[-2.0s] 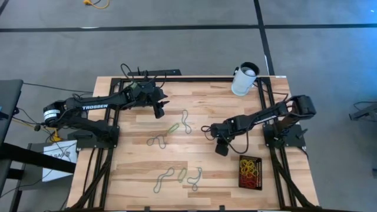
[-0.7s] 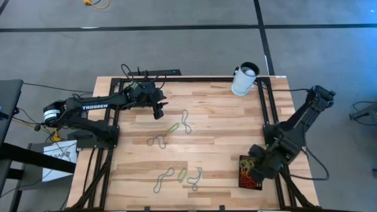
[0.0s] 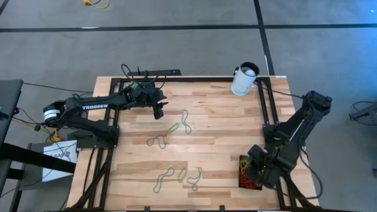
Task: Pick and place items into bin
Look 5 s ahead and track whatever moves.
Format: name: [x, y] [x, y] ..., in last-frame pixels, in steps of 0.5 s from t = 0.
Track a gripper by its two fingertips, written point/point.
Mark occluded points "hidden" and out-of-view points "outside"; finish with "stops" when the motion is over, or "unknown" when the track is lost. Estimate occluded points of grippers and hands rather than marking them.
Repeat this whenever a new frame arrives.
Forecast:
teal rubber band: [186, 122] [186, 122] [186, 122] [186, 122] [186, 122] [186, 122] [186, 122] [186, 122] [191, 123] [199, 125] [201, 124]
robot's left gripper: [167, 98]/[168, 102] [168, 96]/[170, 101] [169, 90]/[170, 94] [174, 112]/[175, 116] [182, 118]/[182, 123] [188, 129]/[187, 134] [188, 133]/[187, 136] [185, 134]/[185, 134] [196, 132]/[196, 132] [203, 128]/[203, 128] [203, 127]/[203, 127]
robot's right gripper: [251, 163]/[252, 162] [245, 168]/[246, 167] [246, 125]/[247, 123] [227, 131]/[228, 129] [220, 124]/[221, 122] [221, 116]/[221, 115] [222, 109]/[223, 107] [223, 106]/[224, 104] [218, 117]/[218, 115] [204, 127]/[204, 122] [201, 129]/[201, 123]

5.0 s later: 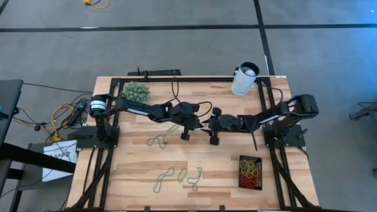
teal rubber band: [201, 124] [201, 124] [200, 125] [215, 128] [237, 141] [251, 156] [246, 158] [245, 163] [247, 165] [249, 166] [250, 167]
robot's left gripper: [203, 127]/[203, 127] [202, 125]/[202, 125] [202, 122]/[202, 123] [199, 111]/[199, 115] [193, 106]/[192, 110] [191, 102]/[191, 106] [191, 101]/[191, 105] [191, 101]/[191, 105] [191, 103]/[191, 107] stops
robot's right gripper: [201, 129]/[201, 123] [201, 127]/[201, 124] [203, 128]/[203, 128] [214, 124]/[214, 124] [244, 148]/[244, 148] [255, 163]/[255, 163] [246, 155]/[246, 155] [241, 164]/[241, 164] [252, 167]/[252, 167] [259, 170]/[259, 170] [253, 164]/[253, 163]

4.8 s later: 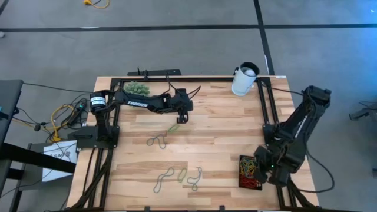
robot's left gripper: [190, 104]/[190, 108] [187, 103]/[187, 107] [178, 100]/[177, 104] [179, 99]/[179, 103] [179, 99]/[179, 103] [174, 96]/[174, 100] [154, 90]/[155, 94] [154, 109]/[155, 113] [155, 125]/[155, 129] [154, 134]/[155, 139] [157, 134]/[158, 138]
robot's right gripper: [256, 165]/[256, 165] [251, 166]/[252, 165] [251, 166]/[252, 164] [254, 147]/[256, 146] [247, 157]/[247, 156] [243, 161]/[243, 161] [226, 152]/[226, 152] [226, 136]/[226, 136] [213, 132]/[213, 130] [197, 125]/[197, 122] [195, 119]/[195, 117]

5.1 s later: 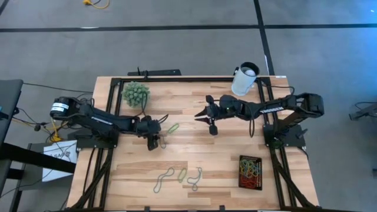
teal rubber band: [157, 141] [159, 142] [171, 145] [193, 144] [203, 143] [203, 144] [206, 147] [225, 149] [236, 155] [245, 163] [250, 168]
robot's left gripper: [157, 134]/[158, 139] [156, 138]/[156, 140] [176, 140]/[176, 140] [191, 140]/[191, 140] [203, 140]/[203, 140] [202, 141]/[202, 141] [201, 141]/[201, 144] [198, 139]/[198, 145] stops
robot's right gripper: [195, 119]/[195, 116] [195, 125]/[195, 123] [198, 135]/[198, 133] [197, 143]/[196, 140] [202, 141]/[202, 139] [202, 141]/[202, 140] [205, 145]/[205, 145] [221, 143]/[221, 143] [250, 157]/[250, 157] [253, 159]/[253, 159] [253, 171]/[253, 169]

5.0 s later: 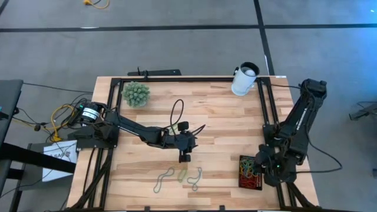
robot's left gripper: [197, 139]/[198, 145] [192, 150]/[192, 156] [194, 166]/[194, 172] [201, 172]/[201, 178] [199, 173]/[200, 177] [202, 173]/[202, 173] [206, 163]/[206, 163] stops
robot's right gripper: [253, 171]/[253, 169] [244, 166]/[243, 163] [231, 148]/[232, 146] [226, 146]/[227, 143] [221, 149]/[222, 146] [222, 162]/[222, 159] [215, 170]/[214, 167] [208, 165]/[208, 163] [212, 163]/[212, 161] [206, 163]/[206, 161] [210, 167]/[210, 167]

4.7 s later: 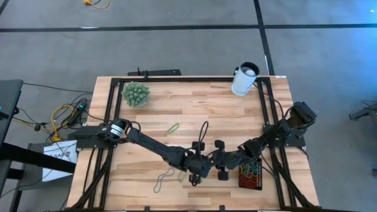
black mesh bin: [250, 173] [250, 173] [250, 173] [250, 173] [250, 173] [250, 173] [250, 172] [254, 177] stops
robot's left gripper: [205, 162]/[205, 162] [203, 163]/[203, 163] [190, 150]/[189, 152] [182, 145]/[181, 147] [181, 141]/[181, 143] stops
robot's right gripper: [207, 163]/[207, 161] [214, 167]/[214, 167] [229, 168]/[229, 168] [255, 163]/[255, 162] [255, 170]/[255, 167] [242, 162]/[242, 159] [238, 162]/[237, 159] [244, 169]/[243, 166] [249, 175]/[249, 173] [246, 173]/[246, 171] [257, 170]/[257, 170]

